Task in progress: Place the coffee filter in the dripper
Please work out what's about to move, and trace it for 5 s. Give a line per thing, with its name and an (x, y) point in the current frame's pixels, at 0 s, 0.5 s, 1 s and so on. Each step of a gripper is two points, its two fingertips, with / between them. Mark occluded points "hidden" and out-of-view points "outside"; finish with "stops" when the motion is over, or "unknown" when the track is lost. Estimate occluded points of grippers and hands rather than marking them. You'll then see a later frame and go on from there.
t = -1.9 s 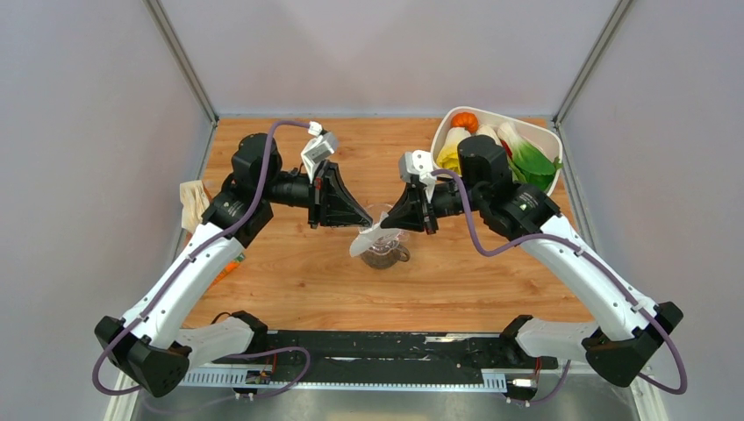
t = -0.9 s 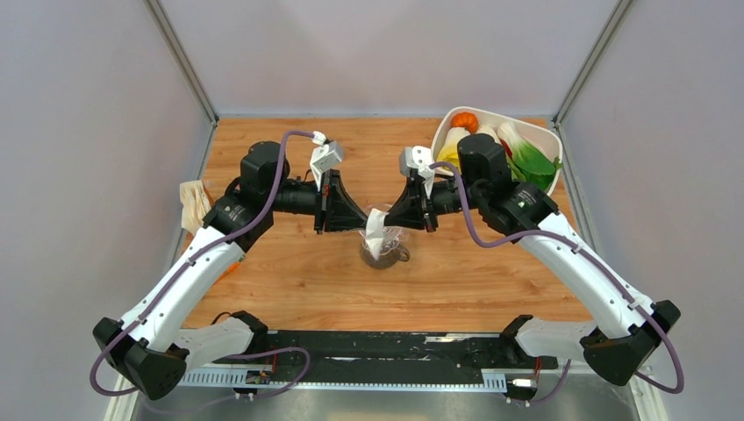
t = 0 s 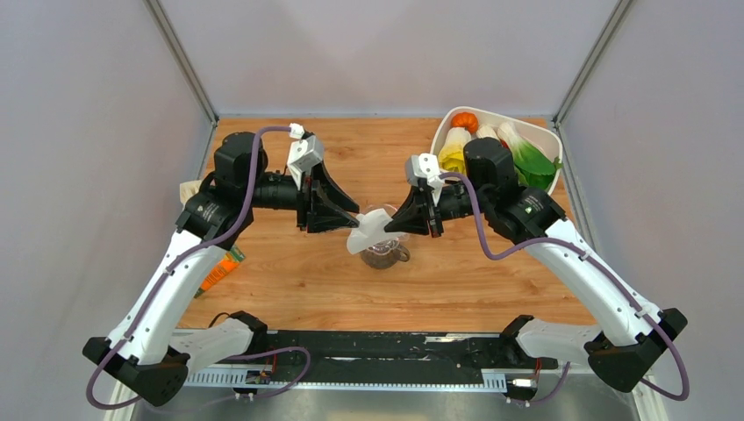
robot's left gripper: (359, 208)/(359, 222) (363, 208)/(362, 218) (365, 214)/(365, 222) (366, 219)/(366, 229) (367, 222)/(367, 226) (368, 224)/(368, 224) (367, 214)/(367, 214) (367, 217)/(367, 222) (371, 210)/(372, 223) (373, 208)/(373, 220) (376, 204)/(377, 212)

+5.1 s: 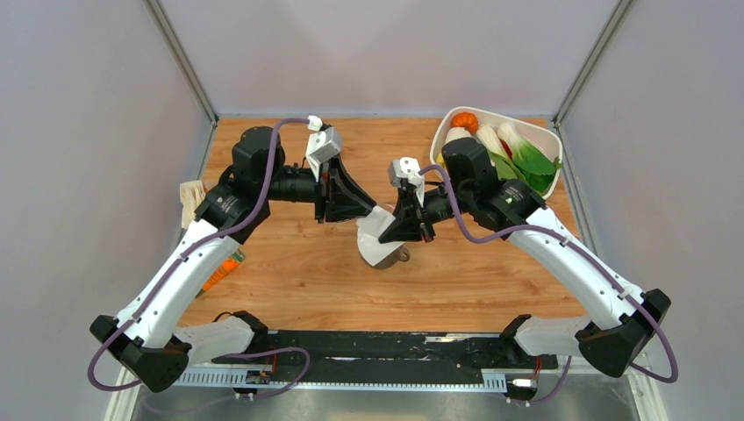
white paper coffee filter: (378, 235) (378, 234) (378, 231) (380, 231) (380, 230) (381, 222) (382, 216) (382, 218) (382, 223) stops
robot's left gripper: (377, 205)/(377, 212) (372, 219)/(372, 228) (370, 231)/(371, 234) (372, 234)/(372, 234) (368, 233)/(368, 233) (369, 228)/(369, 238) (368, 229)/(370, 238) (368, 216)/(370, 226) (375, 213)/(377, 223) (367, 210)/(369, 230) (375, 213)/(377, 230)
robot's right gripper: (379, 240)/(379, 240) (379, 240)/(379, 239) (379, 241)/(379, 241) (380, 243)/(378, 232) (380, 222)/(380, 222) (381, 215)/(381, 214) (384, 201)/(384, 201) (385, 215)/(385, 215) (381, 221)/(381, 221) stops

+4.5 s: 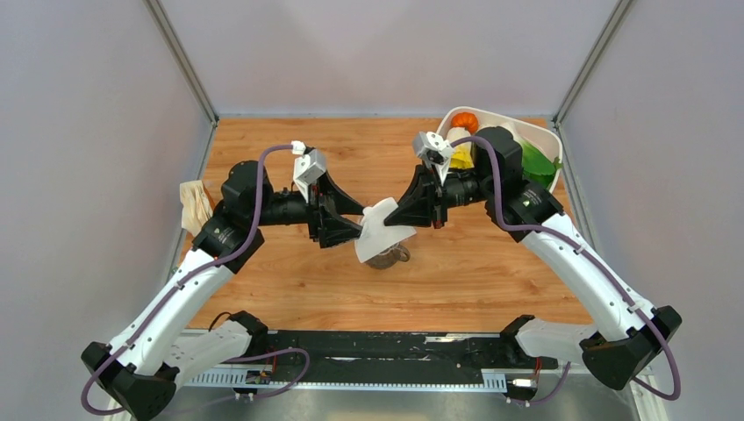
white paper coffee filter: (381, 229) (380, 226) (378, 223) (377, 224) (376, 226) (375, 222) (362, 192) (368, 179) (374, 175) (375, 183) (376, 192)
robot's left gripper: (366, 210)/(369, 231) (375, 214)/(377, 229) (374, 223)/(374, 223) (370, 219)/(371, 226) (369, 211)/(373, 230) (377, 221)/(377, 221) (362, 195)/(362, 195) (368, 180)/(368, 180) (370, 180)/(370, 180) (376, 204)/(376, 204) (369, 190)/(373, 204)
robot's right gripper: (383, 221)/(383, 221) (380, 225)/(380, 224) (384, 220)/(383, 217) (385, 216)/(385, 216) (384, 217)/(383, 216) (383, 221)/(382, 217) (390, 195)/(396, 173) (370, 173)/(389, 147) (380, 183)/(393, 160) (388, 201)/(390, 183) (384, 202)/(384, 201)

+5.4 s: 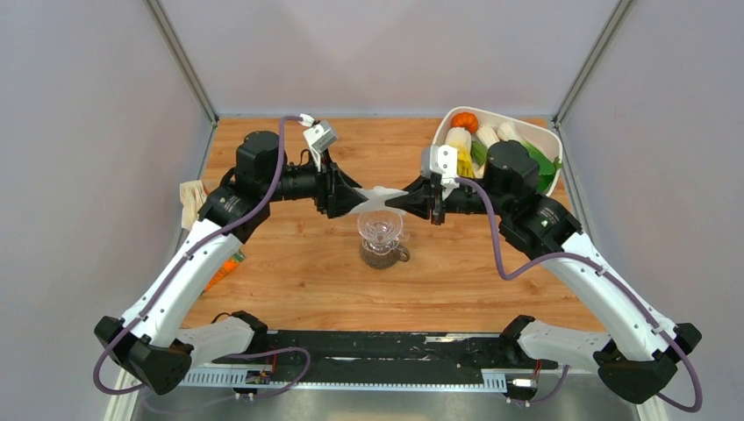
white paper coffee filter: (377, 199) (375, 200) (372, 199) (372, 200) (369, 202) (366, 204) (363, 204) (360, 205) stops
robot's left gripper: (362, 188)/(370, 201) (368, 198)/(373, 203) (372, 201)/(373, 202) (369, 205)/(369, 205) (365, 210)/(365, 210) (365, 209)/(365, 209) (363, 208)/(363, 208) (364, 206)/(368, 208) (368, 208)/(371, 207) (369, 213)/(370, 212) (368, 219)/(368, 219)

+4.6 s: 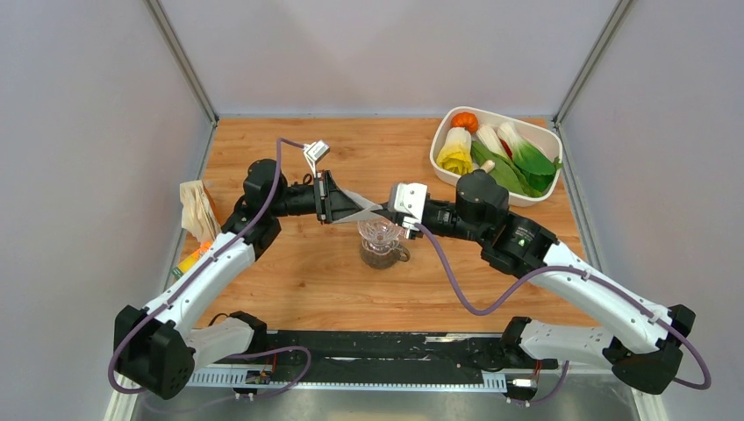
white paper coffee filter: (358, 208) (356, 209) (356, 210) (357, 210) (358, 210) (359, 210) (355, 195) (353, 165) (353, 156) stops
robot's left gripper: (369, 214)/(369, 214) (368, 219)/(368, 219) (368, 218)/(368, 218) (369, 216)/(369, 216) (369, 215)/(369, 215) (367, 218)/(367, 218) (356, 182)/(356, 182) (343, 148)/(343, 148) (345, 145)/(345, 145) stops
robot's right gripper: (371, 209)/(371, 209) (386, 213)/(388, 203) (383, 227)/(384, 217) (381, 220)/(381, 219) (384, 218)/(384, 218) (384, 217)/(384, 216) (388, 211)/(404, 175) (378, 152)/(407, 122) (361, 153)/(392, 124) (363, 152)/(387, 132) (367, 148)/(381, 137)

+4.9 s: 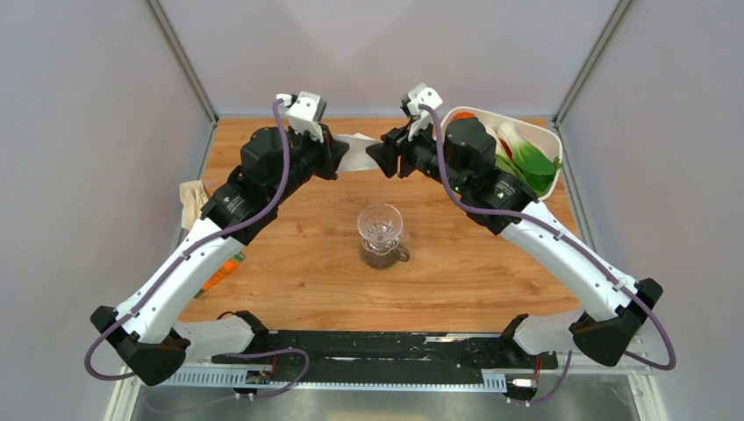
white paper coffee filter: (358, 153) (361, 158) (366, 159) (374, 163) (392, 198) (390, 236) (388, 246) (383, 247) (386, 237) (386, 232) (388, 221)
robot's left gripper: (349, 144)/(349, 144) (355, 147)/(355, 147) (357, 149)/(357, 149) (351, 148)/(375, 161) (324, 170)/(331, 198) (359, 211)/(358, 237) (370, 223)/(367, 246) (364, 235)/(364, 235) (363, 225)/(363, 225) (364, 222)/(364, 222) (371, 223)/(371, 223)
robot's right gripper: (368, 148)/(382, 137) (367, 148)/(380, 138) (371, 145)/(375, 143) (376, 146)/(376, 146) (390, 182)/(390, 182) (381, 221)/(381, 220) (378, 233)/(378, 232) (382, 233)/(380, 222) (389, 217)/(389, 217) (387, 223)/(387, 199) (378, 217)/(378, 198)

